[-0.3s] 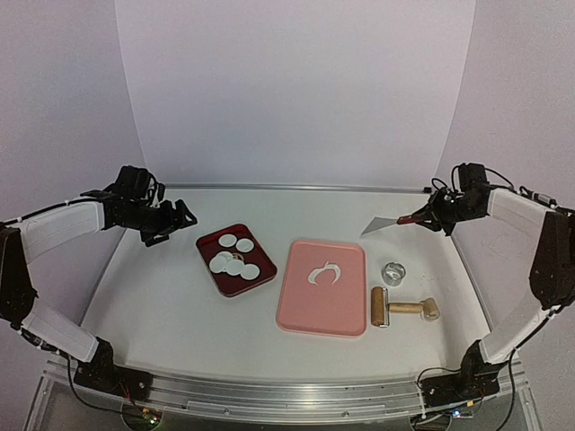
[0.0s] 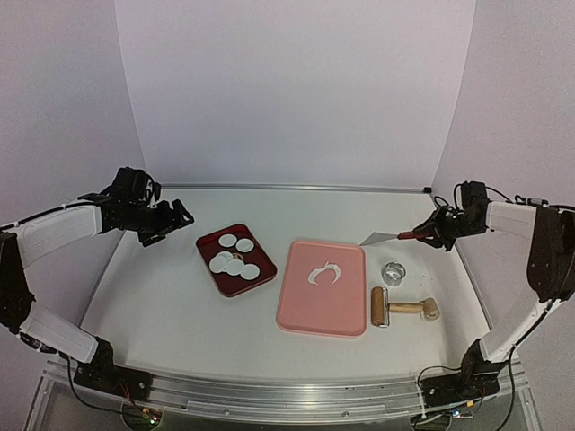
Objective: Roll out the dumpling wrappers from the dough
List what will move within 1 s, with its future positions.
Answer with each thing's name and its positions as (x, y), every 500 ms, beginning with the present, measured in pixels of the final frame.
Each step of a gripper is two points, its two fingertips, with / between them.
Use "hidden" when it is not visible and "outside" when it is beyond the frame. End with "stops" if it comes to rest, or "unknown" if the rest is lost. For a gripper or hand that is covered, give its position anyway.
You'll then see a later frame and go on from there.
metal scraper with red handle: (390, 237) (396, 241) (394, 251)
right gripper: (412, 230)/(417, 239) (419, 230)/(434, 249) (438, 235)/(460, 251)

